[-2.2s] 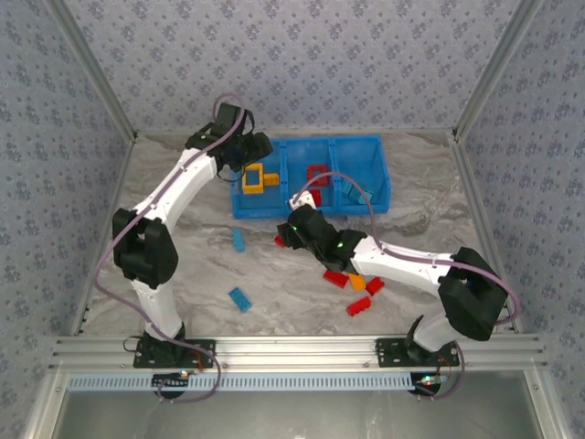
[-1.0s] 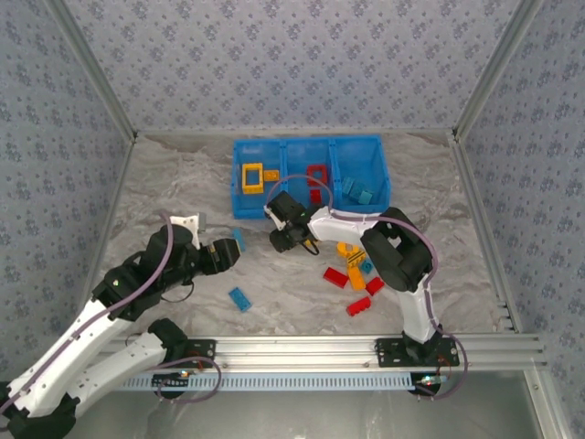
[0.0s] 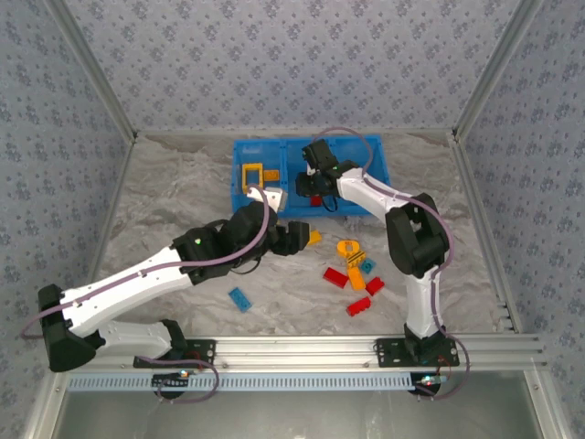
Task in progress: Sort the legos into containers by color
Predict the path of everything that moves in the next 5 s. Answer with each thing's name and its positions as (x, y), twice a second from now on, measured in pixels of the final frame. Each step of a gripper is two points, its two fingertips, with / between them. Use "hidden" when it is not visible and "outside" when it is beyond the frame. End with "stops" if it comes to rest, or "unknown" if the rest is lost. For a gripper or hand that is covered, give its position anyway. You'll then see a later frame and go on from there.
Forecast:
small yellow brick: (312, 237) (312, 237) hidden hidden hidden (309, 241) hidden hidden (269, 186) (271, 191) (271, 191)
robot's left gripper: (278, 223)/(304, 227) (277, 224)/(304, 228) (288, 229)/(314, 233) (294, 233)/(317, 245) (306, 227)/(324, 242) (309, 235)/(317, 241) (272, 198)/(282, 200) (259, 177)/(268, 175) (260, 181)/(275, 177) (244, 168)/(260, 163) (191, 214)/(210, 208)
robot's right gripper: (302, 187)/(311, 187) (297, 192)/(312, 192) (321, 173)/(337, 173) (344, 250)/(363, 245) (343, 263)/(360, 259) (343, 263)/(360, 259) (309, 260)/(326, 252) (269, 229)/(288, 219) (266, 226)/(286, 216) (255, 235)/(274, 226) (230, 247)/(250, 238)

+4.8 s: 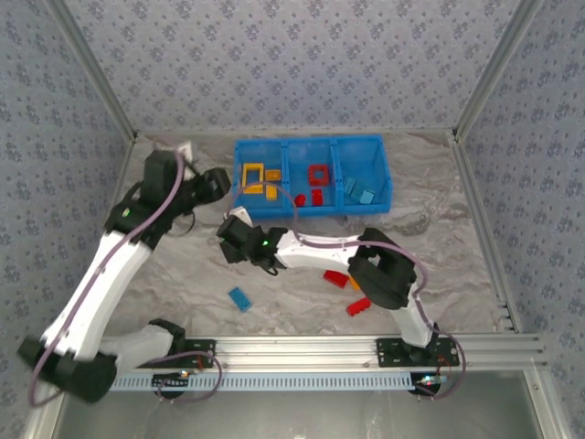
round yellow piece: hidden hidden hidden (348, 248) (348, 248) (348, 248) (348, 248) (348, 248) (349, 248) (351, 247) (337, 234)
robot's left gripper: (207, 183)/(225, 177) (188, 239)/(205, 235) (187, 270)/(203, 265) (238, 225)/(256, 224) (308, 211)/(326, 213) (310, 209)/(328, 211) (309, 218)/(328, 221) (327, 232)/(340, 249) (337, 236)/(342, 259) (339, 240)/(344, 261) (347, 242)/(349, 252)
robot's right gripper: (231, 245)/(251, 236) (235, 245)/(250, 239) (243, 243)/(250, 240) (328, 178)/(336, 178) (358, 172)/(366, 172) (362, 175)/(371, 175) (355, 161)/(371, 160) (370, 202)/(390, 203) (367, 252)/(385, 253) (371, 253)/(390, 254) (372, 254)/(390, 255)

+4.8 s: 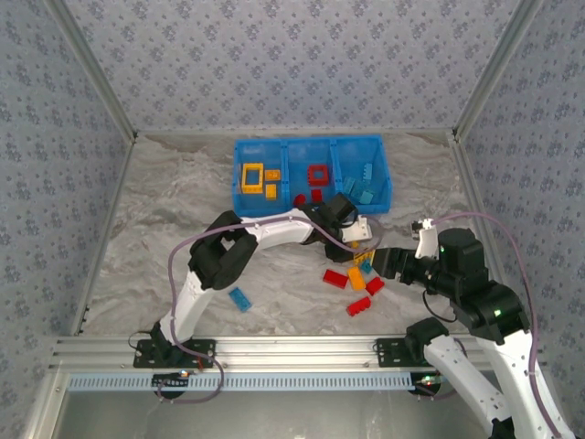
round yellow piece: (353, 245) (313, 217) (272, 189) (263, 195) (254, 200) (250, 202) stops
robot's left gripper: (345, 239)/(349, 255) (330, 244)/(334, 255) (266, 198)/(277, 203) (248, 187)/(260, 188) (248, 194)/(260, 197) (244, 185)/(264, 190) (195, 208)/(220, 206) (173, 265)/(195, 263) (175, 267)/(196, 266) (192, 268)/(211, 267) (269, 245)/(287, 246)
robot's right gripper: (372, 254)/(390, 255) (372, 254)/(391, 254) (349, 239)/(366, 235) (289, 234)/(307, 226) (284, 231)/(303, 224) (289, 236)/(308, 229) (258, 289)/(275, 273) (232, 305)/(251, 287) (235, 307)/(250, 292) (244, 295)/(252, 289) (334, 216)/(344, 215)

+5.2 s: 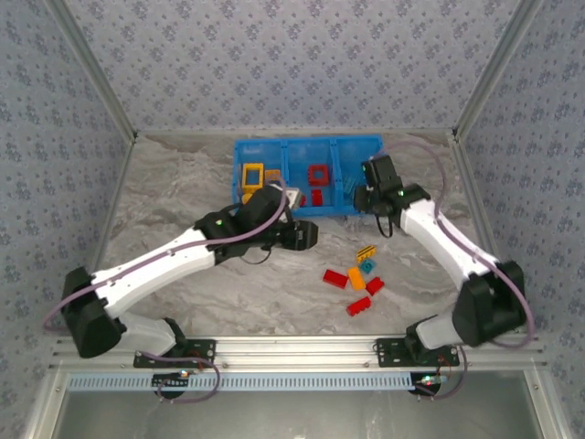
yellow brick with black stripes: (366, 252) (366, 252) (366, 252) (366, 252) (366, 252) (366, 252) hidden hidden (258, 204) (260, 202) (263, 203)
robot's left gripper: (296, 232)/(314, 234) (331, 214)/(351, 218) (336, 216)/(356, 221) (327, 222)/(346, 230) (348, 233)/(366, 244) (362, 241)/(376, 252) (362, 250)/(370, 257) (359, 245)/(365, 249) (282, 199)/(289, 199) (259, 192)/(266, 191) (254, 201)/(266, 199)
robot's right gripper: (360, 199)/(369, 200) (354, 165)/(362, 166) (350, 168)/(365, 170) (363, 135)/(379, 137) (390, 232)/(407, 237) (419, 258)/(435, 267) (417, 262)/(434, 270) (402, 264)/(418, 271) (356, 253)/(372, 254) (297, 249)/(315, 243) (300, 244)/(320, 239)

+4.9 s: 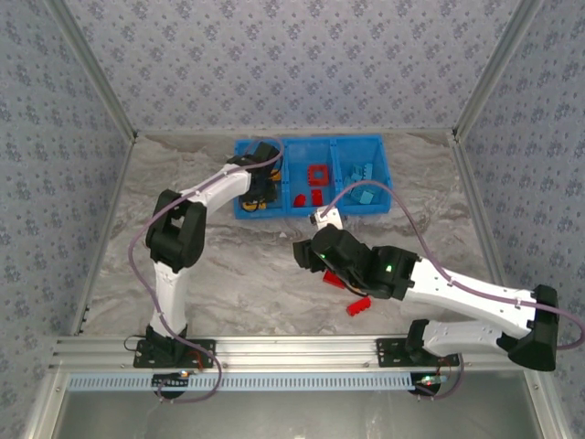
flat rectangular red brick: (335, 279) (335, 279) (335, 279) (335, 281) (327, 259) (314, 221) (301, 184) (298, 185) stops
robot's left gripper: (256, 200)/(265, 198) (249, 187)/(267, 183) (266, 229)/(285, 230) (261, 257)/(276, 259) (260, 258)/(276, 259) (272, 224)/(292, 223) (284, 221)/(304, 222) (285, 222)/(306, 224) (291, 227)/(309, 227) (329, 260)/(348, 257) (345, 286)/(365, 281)
robot's right gripper: (299, 244)/(318, 238) (325, 264)/(347, 256) (325, 286)/(344, 270) (327, 285)/(340, 272) (328, 272)/(335, 266) (307, 176)/(316, 175) (295, 178)/(304, 178) (293, 175)/(305, 176) (308, 151)/(319, 152) (367, 238)/(382, 239) (391, 266)/(406, 270)

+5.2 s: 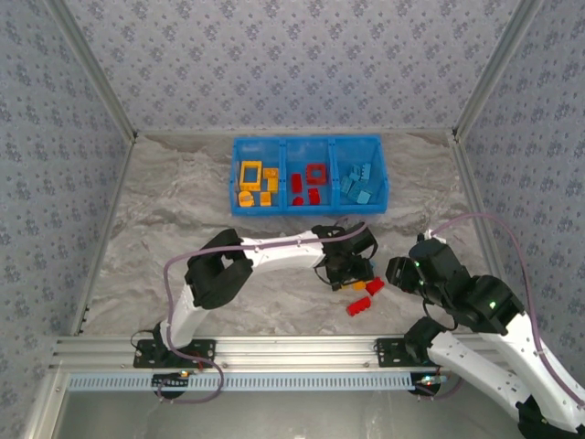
long curved yellow brick: (356, 278) (356, 278) (351, 277) hidden hidden hidden (267, 190) (267, 188) (266, 184) stops
robot's left gripper: (347, 287)/(366, 281) (344, 285)/(361, 280) (342, 282)/(354, 279) (324, 268)/(331, 267) (252, 204)/(259, 202) (258, 194)/(264, 192) (267, 193)/(272, 190) (264, 196)/(275, 190) (256, 191)/(269, 185) (290, 233)/(309, 237) (305, 267)/(325, 280)
robot's right gripper: (392, 266)/(407, 271) (391, 267)/(407, 271) (389, 266)/(405, 270) (372, 267)/(388, 269) (308, 252)/(324, 245) (297, 237)/(314, 231) (269, 228)/(287, 220) (255, 230)/(272, 220) (298, 217)/(317, 211) (364, 247)/(386, 251) (361, 260)/(382, 269)

